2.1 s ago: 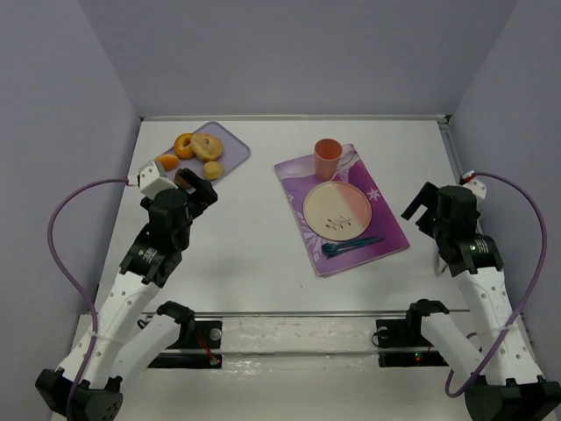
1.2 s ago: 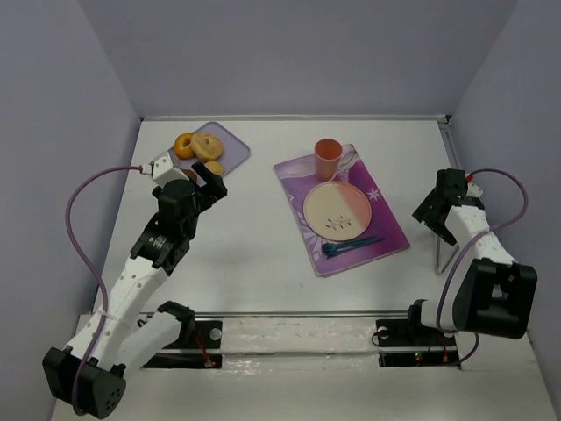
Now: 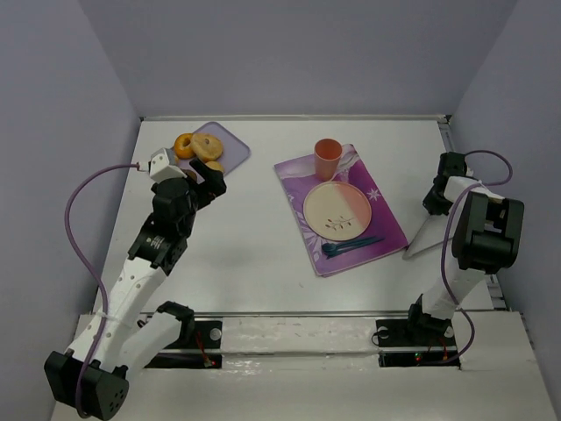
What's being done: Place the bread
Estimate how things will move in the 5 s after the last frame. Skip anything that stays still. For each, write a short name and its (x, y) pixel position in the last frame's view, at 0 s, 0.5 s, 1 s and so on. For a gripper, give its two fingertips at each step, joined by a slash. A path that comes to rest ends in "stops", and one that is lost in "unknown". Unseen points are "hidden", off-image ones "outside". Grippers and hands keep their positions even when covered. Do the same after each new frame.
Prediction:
metal tongs: (436, 228) (457, 171) (391, 150) (327, 155) (327, 147) (316, 149) (318, 144) (321, 139) (326, 133) (319, 133) (323, 129)
robot's left gripper: (194, 186)/(220, 171) (222, 181)/(246, 177) (289, 187)/(302, 200) (312, 167)/(320, 191) (314, 167)/(322, 191) (320, 168)/(328, 192) (308, 174)/(314, 205) (314, 176)/(322, 202) (307, 170)/(316, 198) (308, 168)/(317, 194) (311, 167)/(320, 191)
robot's right gripper: (434, 212)/(434, 212) (449, 146)/(450, 146) (368, 142)/(368, 142) (326, 148)/(325, 147) (330, 147)/(330, 146) (315, 138)/(314, 137) (321, 142)/(321, 141) (309, 134)/(309, 134) (326, 132)/(325, 131) (318, 129)/(318, 128) (323, 129)/(322, 128)

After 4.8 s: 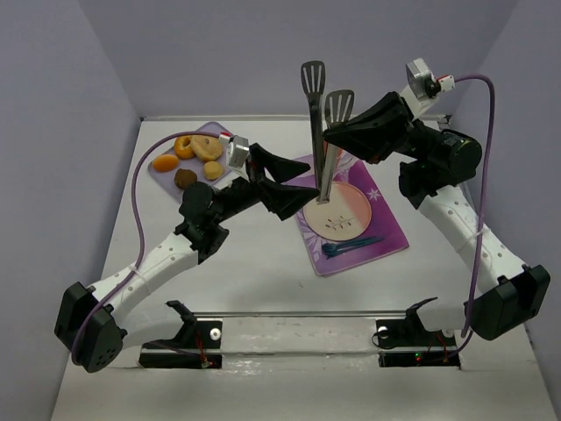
metal tongs: (325, 129) (318, 128) (307, 133) (299, 136) (295, 138) (270, 142) (216, 178) (195, 184) (191, 192) stops
robot's left gripper: (308, 166)/(318, 191) (313, 167)/(321, 191) (315, 163)/(325, 186) (311, 154)/(324, 172) (312, 157)/(320, 167) (285, 160)/(296, 163) (218, 190)/(236, 183) (195, 206)/(215, 194) (189, 216)/(208, 206) stops
robot's right gripper: (327, 131)/(327, 130) (315, 124)/(315, 123) (305, 127)/(305, 126) (297, 129)/(296, 128) (293, 129)/(290, 122) (343, 127)/(347, 114) (359, 163)/(383, 165) (366, 175)/(393, 182) stops

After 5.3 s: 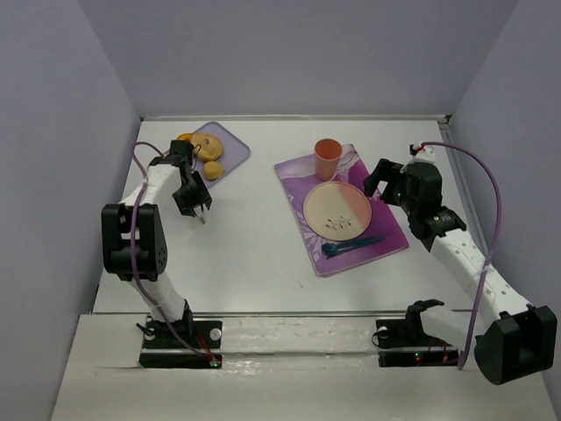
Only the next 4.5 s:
metal tongs: (189, 191) (210, 182) (276, 196) (320, 220) (327, 220) (325, 216) (308, 203) (257, 204) (249, 222) (246, 225)
brown bread piece: hidden hidden (282, 161) (334, 193) (341, 197) stops
robot's left gripper: (195, 214)/(208, 208) (186, 197)/(200, 189) (275, 215)/(291, 215) (308, 242)/(323, 246) (313, 238)/(332, 244) (311, 235)/(329, 241) (297, 216)/(317, 221) (248, 218)/(268, 216) (238, 237)/(267, 234) (216, 196)/(246, 184)
robot's right gripper: (367, 178)/(395, 185) (373, 177)/(401, 185) (403, 189)/(430, 204) (407, 201)/(433, 218) stops

